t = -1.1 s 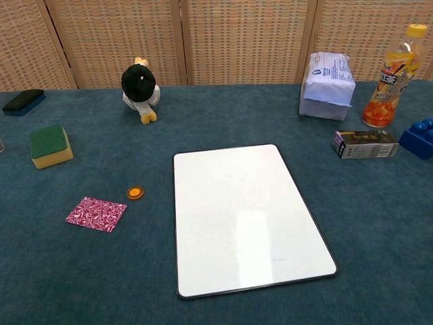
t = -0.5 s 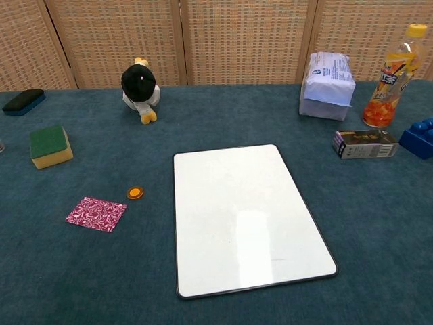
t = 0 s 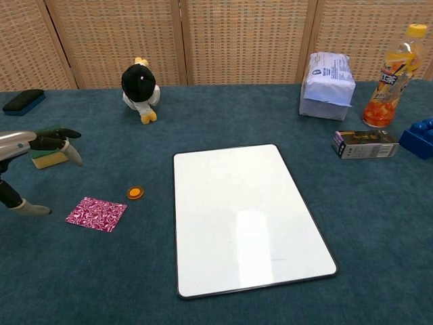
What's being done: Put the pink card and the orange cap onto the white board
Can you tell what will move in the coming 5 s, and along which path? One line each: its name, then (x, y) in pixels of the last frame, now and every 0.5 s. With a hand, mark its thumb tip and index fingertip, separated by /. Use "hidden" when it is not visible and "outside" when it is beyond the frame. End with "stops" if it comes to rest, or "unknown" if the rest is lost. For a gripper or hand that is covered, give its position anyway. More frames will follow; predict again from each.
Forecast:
pink patterned card: (97, 214) (97, 214) (97, 214) (96, 214) (96, 215) (92, 211) (90, 197) (121, 170) (182, 157) (212, 173) (212, 173)
five-fingered robot hand: (49, 211)/(81, 165) (67, 227)/(96, 186) (78, 232)/(105, 196) (82, 230)/(106, 198) (83, 228)/(104, 200) (81, 223)/(99, 198) (82, 206)/(96, 186) (114, 180)/(127, 160) (174, 166)/(188, 139) (191, 182)/(214, 137) (155, 180)/(173, 166)

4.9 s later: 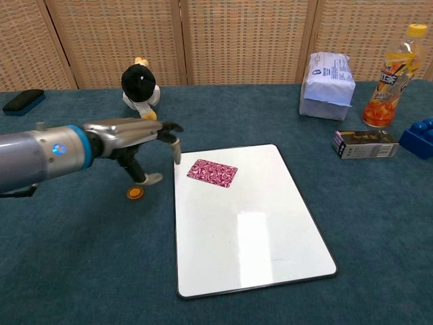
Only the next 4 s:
round orange cap: (135, 193) (135, 193) (135, 193) (135, 193) (127, 183) (151, 150) (202, 156) (204, 171) (204, 171)
five-fingered robot hand: (161, 177)/(178, 162) (133, 195)/(151, 180) (131, 200)/(146, 186) (131, 200)/(141, 188) (124, 191)/(134, 177) (149, 158)/(158, 146) (201, 165)/(208, 152) (201, 178)/(215, 155) (189, 156)/(213, 94)

